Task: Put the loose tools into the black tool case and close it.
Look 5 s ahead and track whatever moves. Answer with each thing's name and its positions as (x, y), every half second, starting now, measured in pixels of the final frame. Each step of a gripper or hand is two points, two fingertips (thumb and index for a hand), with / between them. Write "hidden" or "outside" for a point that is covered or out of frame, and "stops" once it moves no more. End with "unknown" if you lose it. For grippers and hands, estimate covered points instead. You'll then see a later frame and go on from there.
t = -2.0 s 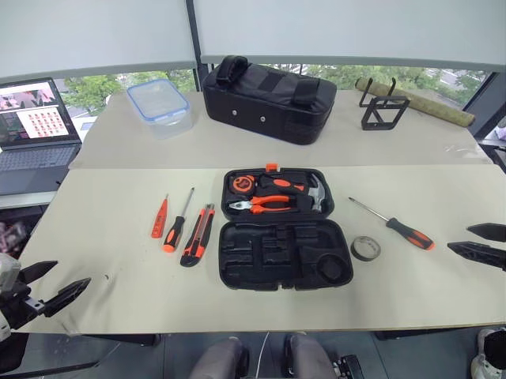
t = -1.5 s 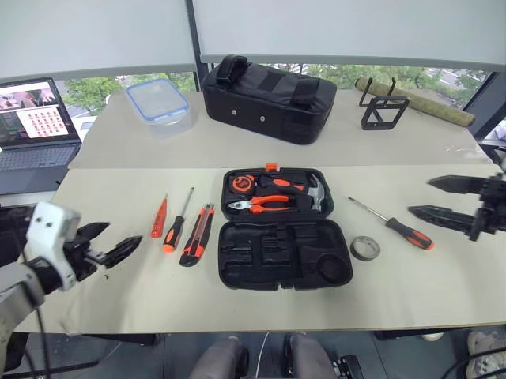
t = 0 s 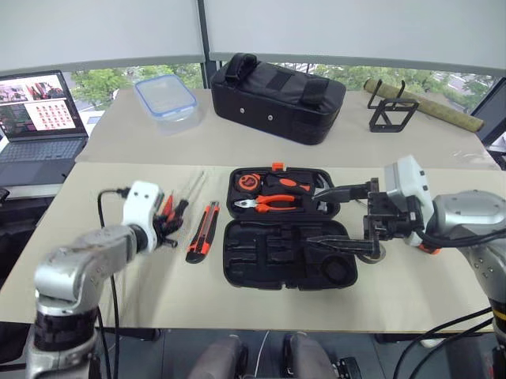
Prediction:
small black and orange screwdriver: (183, 205) (259, 225) (270, 227) (270, 223) (273, 225) (272, 226) (264, 224) stops
large black and orange screwdriver: (402, 229) (402, 229) (402, 229) (402, 229) (404, 230) (403, 229) (395, 223) (380, 223) (314, 226) (296, 232) (291, 234)
black tool case with orange latch: (288, 229) (288, 229) (286, 227) (285, 225) (287, 226) (286, 225) (279, 223) stops
smartphone: (0, 198) (3, 195) (12, 193) (22, 186) (35, 191) (41, 195) (32, 203) (31, 204) (27, 206) stops
left gripper: (170, 217)/(183, 222) (233, 222)/(238, 234) (246, 224)/(249, 233) (252, 220)/(253, 227) (263, 222)/(262, 228) (263, 219)/(261, 230) (244, 210)/(241, 245) (242, 214)/(237, 254) (231, 223)/(225, 265) (230, 222)/(224, 263) (229, 217)/(225, 257)
right gripper: (311, 197)/(306, 239) (345, 205)/(334, 240) (354, 209)/(341, 244) (360, 211)/(345, 246) (362, 215)/(347, 249) (382, 221)/(362, 250) (428, 227)/(404, 242) (396, 226)/(383, 236) (332, 222)/(329, 238) (316, 221)/(314, 241) (306, 205)/(308, 242)
human hand: outside (6, 208)/(12, 201) (9, 201)/(20, 200) (13, 188)/(28, 194) (24, 193)/(40, 200) (28, 197)/(45, 206) (19, 204)/(36, 213) (20, 205)/(35, 214) (21, 211)/(35, 215) stops

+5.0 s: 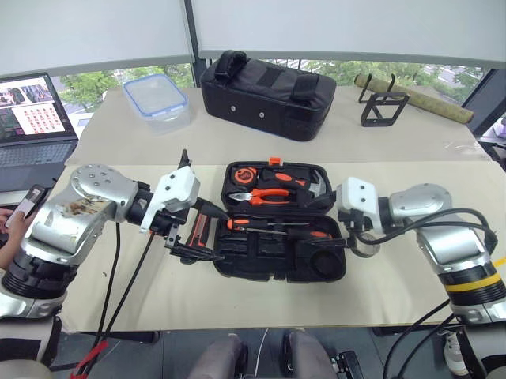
orange voltage tester pen: hidden (158, 216) (156, 216) (161, 214) (173, 205) (184, 189) (195, 173) (260, 233) (256, 238) stops
left gripper: (229, 217)/(225, 257) (232, 212)/(228, 250) (229, 211)/(227, 249) (150, 210)/(172, 229) (127, 209)/(154, 217) (159, 190)/(175, 198) (191, 171)/(195, 179) (253, 227)/(250, 236) (251, 232)/(247, 242) (250, 234)/(246, 244) (254, 216)/(251, 223)
right gripper: (306, 205)/(308, 242) (292, 222)/(290, 227) (285, 228)/(284, 233) (301, 190)/(299, 215) (309, 197)/(304, 237) (319, 208)/(312, 249) (330, 220)/(320, 260) (338, 227)/(325, 265) (338, 223)/(323, 261) stops
human hand: (20, 212)/(35, 213) (11, 214)/(36, 215) (8, 217)/(33, 217) (9, 215)/(33, 215) (19, 209)/(43, 205) outside outside (12, 205)/(30, 208) (16, 204)/(32, 206) stops

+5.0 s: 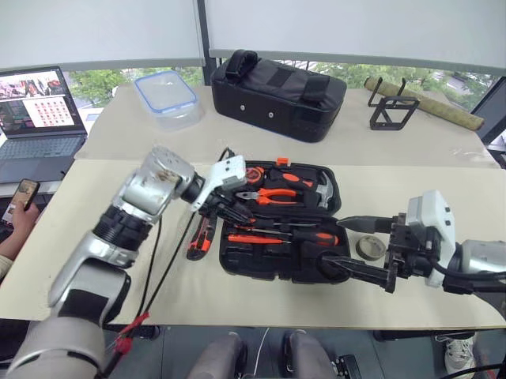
orange and black utility knife: (202, 231) (203, 231) (204, 231) (203, 231) (203, 231) (213, 224) (233, 206) (258, 227) (266, 256) (268, 264) (269, 264)
left gripper: (254, 216)/(251, 223) (256, 228)/(254, 234) (252, 235)/(252, 240) (230, 234)/(237, 239) (207, 233)/(222, 239) (207, 226)/(220, 234) (221, 206)/(224, 221) (245, 221)/(243, 242) (254, 247)/(251, 265) (258, 241)/(249, 277) (256, 253)/(251, 263)
right gripper: (336, 223)/(321, 258) (339, 219)/(323, 255) (338, 218)/(324, 253) (329, 220)/(318, 257) (320, 222)/(313, 262) (320, 225)/(312, 265) (330, 233)/(320, 272) (335, 238)/(323, 276) stops

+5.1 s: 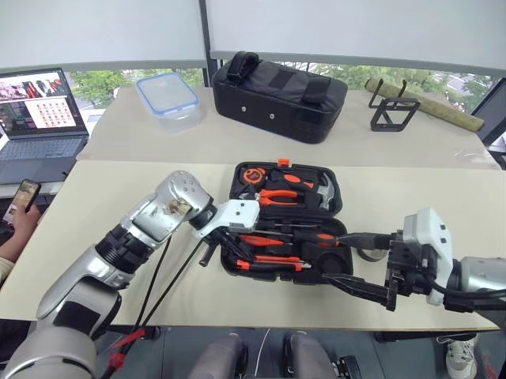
small black and orange screwdriver: (270, 225) (274, 226) (269, 225) (269, 225) (269, 225) (269, 225) (269, 225) (269, 225) (268, 248) stops
large black and orange screwdriver: (296, 236) (299, 238) (294, 236) (294, 236) (294, 236) (294, 236) (294, 236) (294, 236) (296, 261) stops
orange voltage tester pen: (259, 241) (261, 242) (256, 241) (256, 241) (256, 241) (256, 241) (256, 241) (256, 241) (255, 267) (255, 270) (254, 271)
orange and black utility knife: (269, 264) (270, 264) (266, 264) (266, 264) (266, 264) (266, 264) (266, 264) (266, 264) (267, 293) (267, 295) (267, 297)
roll of tape: (372, 249) (373, 251) (369, 248) (359, 252) (346, 257) (335, 264) (334, 265) (332, 265) (336, 294) stops
black tool case with orange latch: (286, 224) (289, 226) (285, 224) (285, 224) (285, 224) (285, 224) (285, 224) (285, 224) (285, 247) stops
smartphone: (21, 201) (28, 202) (18, 205) (18, 205) (18, 205) (18, 205) (17, 205) (15, 205) (12, 209) (16, 207) (18, 207)
left gripper: (255, 255)/(251, 261) (258, 260)/(255, 265) (255, 208)/(249, 244) (255, 206)/(250, 246) (257, 209)/(252, 249) (257, 211)/(252, 252) (239, 220)/(236, 242) (221, 228)/(221, 233) (212, 249)/(213, 257) (204, 220)/(213, 233) (238, 204)/(237, 209)
right gripper: (335, 239)/(322, 276) (335, 245)/(322, 279) (379, 245)/(359, 273) (362, 250)/(348, 272) (345, 257)/(337, 271) (330, 265)/(326, 272) (338, 247)/(336, 253) (345, 229)/(345, 235) (356, 252)/(354, 260) (363, 215)/(352, 227) (330, 204)/(330, 208)
human hand: (20, 205)/(35, 205) (26, 205)/(40, 205) (17, 210)/(31, 210) (17, 210)/(31, 210) (16, 210)/(31, 210) (17, 210)/(32, 210) (12, 207)/(29, 210) (8, 204)/(27, 210) (10, 213)/(25, 213) (15, 212)/(30, 212) (13, 211)/(31, 213)

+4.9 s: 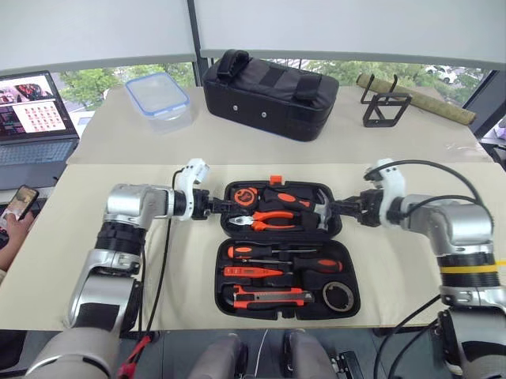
small black and orange screwdriver: (267, 251) (267, 251) (265, 205) (261, 212) (256, 216) hidden hidden hidden hidden hidden hidden
large black and orange screwdriver: (296, 263) (296, 263) (290, 214) (285, 221) (280, 227) hidden hidden hidden hidden hidden hidden
orange voltage tester pen: (255, 272) (254, 271) (254, 221) (248, 226) (242, 231) hidden hidden hidden hidden hidden hidden
orange and black utility knife: (267, 298) (266, 296) (266, 240) (258, 246) (251, 251) hidden hidden hidden hidden hidden hidden
roll of tape: (338, 297) (336, 295) (326, 238) (318, 246) (311, 255) hidden hidden hidden hidden hidden hidden
black tool case with orange latch: (285, 250) (285, 249) (281, 189) (277, 200) (274, 217) (276, 228) (280, 231) stops
smartphone: (17, 207) (21, 205) (16, 208) (12, 212) (8, 216) (8, 214) (12, 210) (16, 207) (17, 212) stops
left gripper: (241, 205)/(240, 210) (228, 201)/(227, 205) (226, 154)/(225, 159) (216, 167)/(217, 174) (209, 187)/(214, 194) (225, 193)/(226, 199) (234, 203)/(232, 208) (267, 215)/(265, 219) (284, 236)/(282, 240) (285, 233)/(283, 237) (285, 229)/(282, 234)
right gripper: (330, 205)/(330, 209) (332, 200)/(332, 205) (332, 150)/(333, 156) (339, 169)/(338, 175) (339, 207)/(335, 214) (326, 242)/(322, 248) (316, 253)/(314, 259) (331, 256)/(330, 260) (319, 262)/(318, 266) (311, 258)/(309, 262) (310, 252)/(309, 256)
human hand: (10, 214)/(30, 213) (22, 201)/(33, 211) (12, 210)/(28, 212) (6, 211)/(25, 218) (3, 212)/(20, 222) (7, 207)/(20, 220) (10, 203)/(24, 217) (14, 204)/(29, 213) (16, 208)/(31, 217) (19, 208)/(33, 217) (20, 208)/(33, 216)

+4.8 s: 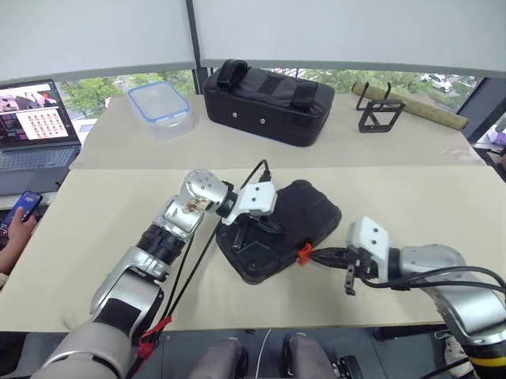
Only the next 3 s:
left gripper: (285, 229)/(282, 234) (285, 229)/(283, 233) (285, 229)/(283, 232) (286, 228)/(284, 232) (286, 227)/(283, 231) (282, 226)/(281, 230) (272, 226)/(270, 229)
right gripper: (311, 253)/(309, 257) (310, 250)/(309, 254) (308, 248)/(307, 252) (316, 259)/(315, 262) (319, 266)/(318, 269) (322, 260)/(321, 264) (336, 250)/(335, 254)

